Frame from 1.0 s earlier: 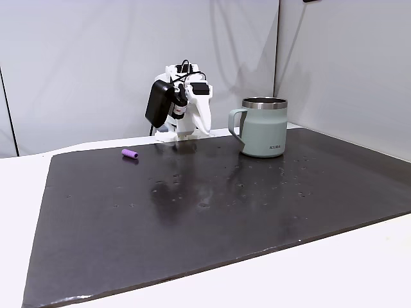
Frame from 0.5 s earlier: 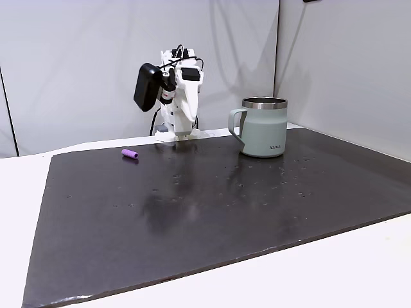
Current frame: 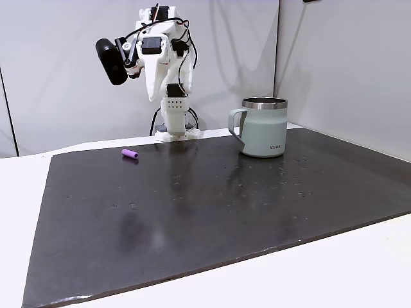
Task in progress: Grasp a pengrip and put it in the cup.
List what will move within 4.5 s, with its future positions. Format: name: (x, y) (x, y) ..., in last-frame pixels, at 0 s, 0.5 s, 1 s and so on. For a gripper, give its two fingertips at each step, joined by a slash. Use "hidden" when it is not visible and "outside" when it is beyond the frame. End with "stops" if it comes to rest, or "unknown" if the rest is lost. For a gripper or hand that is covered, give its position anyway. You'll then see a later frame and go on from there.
purple pen grip: (130, 153) (130, 153) (130, 153) (130, 153) (130, 153) (132, 153) (140, 144) (175, 101) (230, 81) (258, 81)
white robot gripper: (152, 100)/(153, 101) (130, 106)/(136, 107) (121, 134)/(136, 129) (123, 153)/(139, 145) (119, 160)/(135, 151) (127, 157)/(135, 152) (139, 147)/(143, 143) (174, 104)/(176, 101) (232, 83)/(228, 81) (261, 81)/(256, 81)

